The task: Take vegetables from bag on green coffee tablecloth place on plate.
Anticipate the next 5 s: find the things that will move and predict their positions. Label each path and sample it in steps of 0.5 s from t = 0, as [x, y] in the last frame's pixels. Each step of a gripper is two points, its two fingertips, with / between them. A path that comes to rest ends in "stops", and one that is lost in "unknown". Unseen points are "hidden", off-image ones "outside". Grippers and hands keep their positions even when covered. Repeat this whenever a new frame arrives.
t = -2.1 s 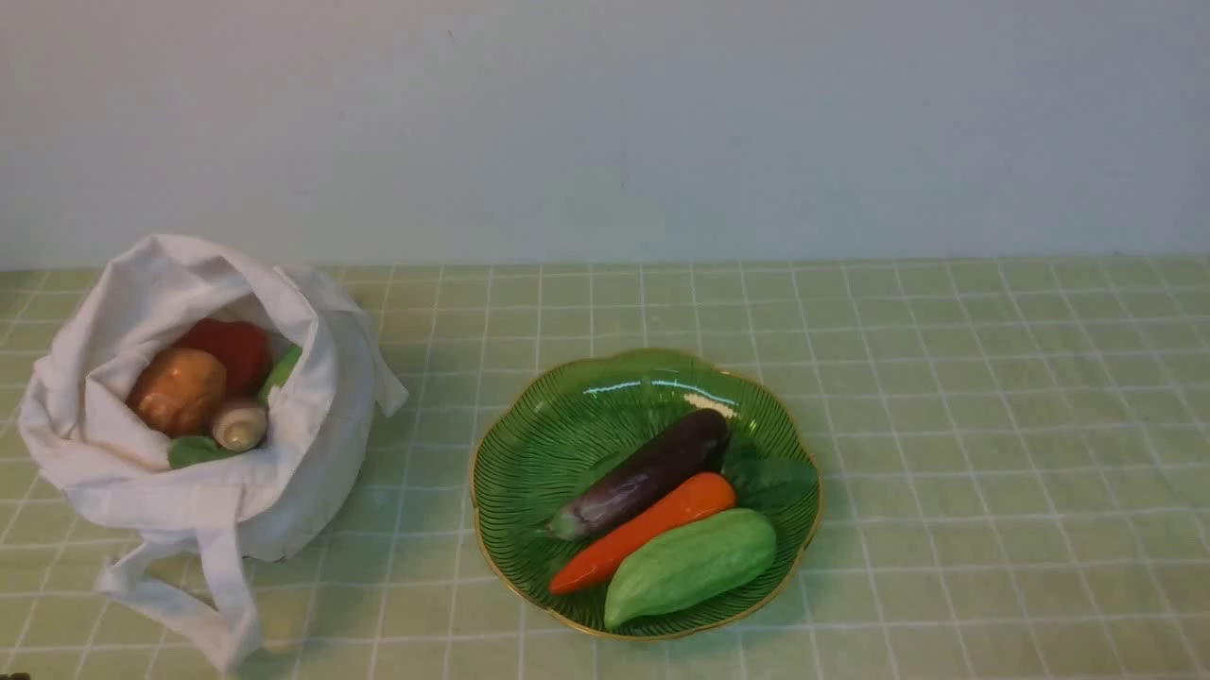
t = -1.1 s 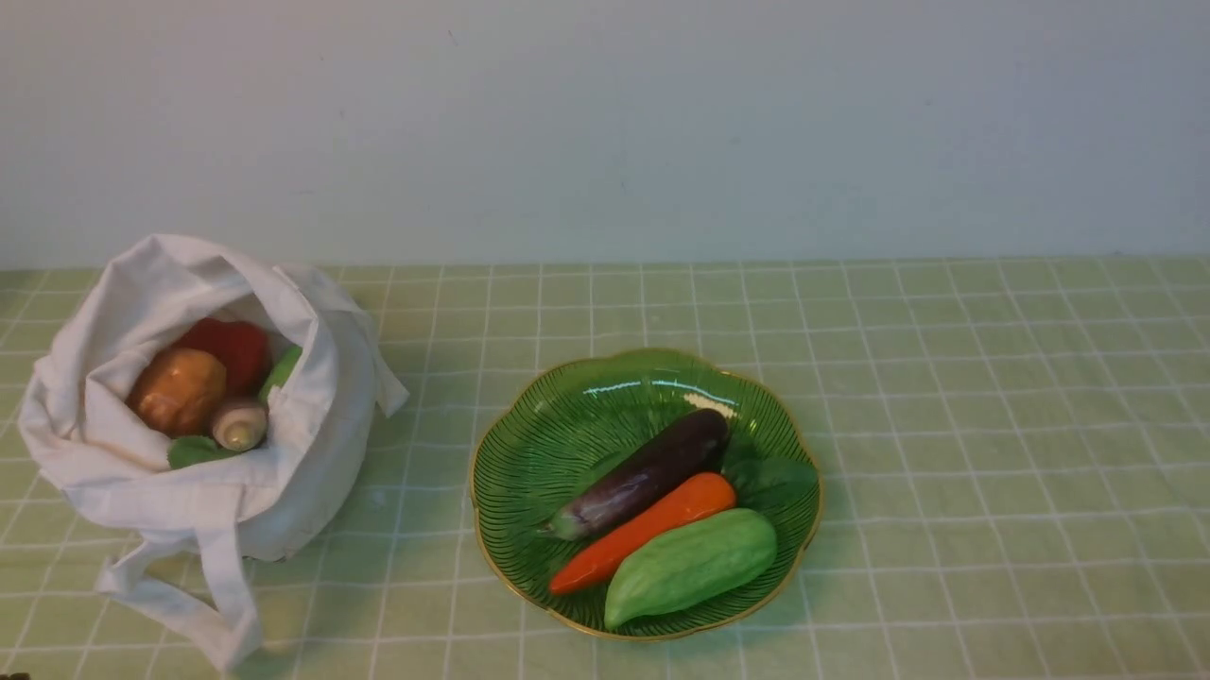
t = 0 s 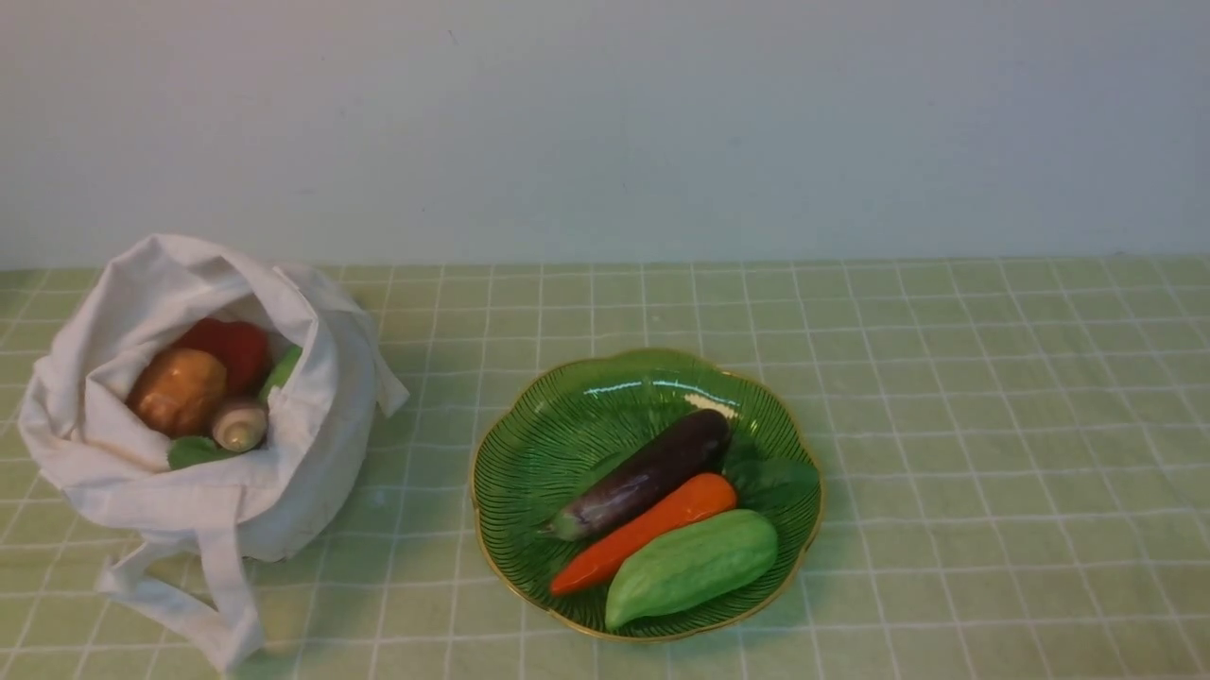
dark purple eggplant with beige stem: [238, 419] [238, 419] [238, 419] [238, 419] [229, 427] [231, 359] [121, 291] [475, 444] [555, 442] [570, 446] [592, 463]
robot's left gripper: outside [6, 381]/[6, 381] [163, 441]/[174, 439] [202, 427]/[279, 410] [206, 450]/[248, 443] [175, 378]/[219, 373] [61, 346]/[117, 341] [379, 502]/[412, 515] [522, 462]/[550, 471] [509, 446]/[563, 464] [326, 355]/[330, 357]

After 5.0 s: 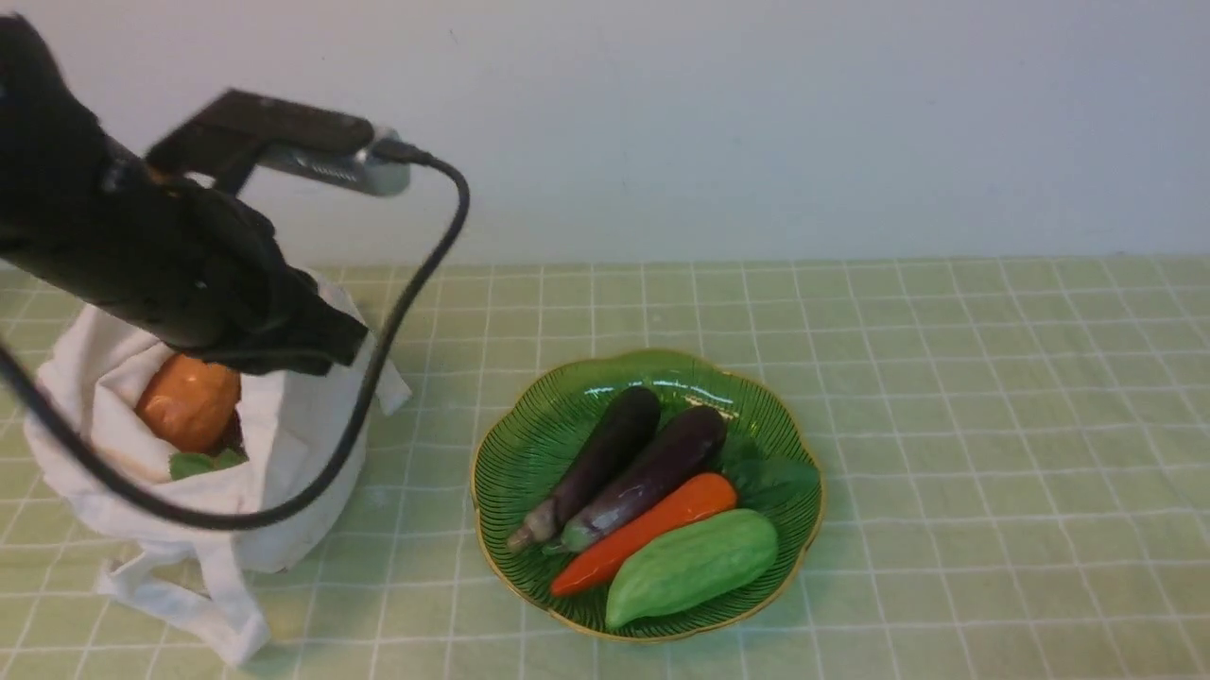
robot's left gripper: [326, 355]/[330, 357] [178, 400]/[178, 400] [141, 457]/[141, 457] [110, 400]/[110, 400] [102, 615]/[102, 615] outside outside outside outside outside outside

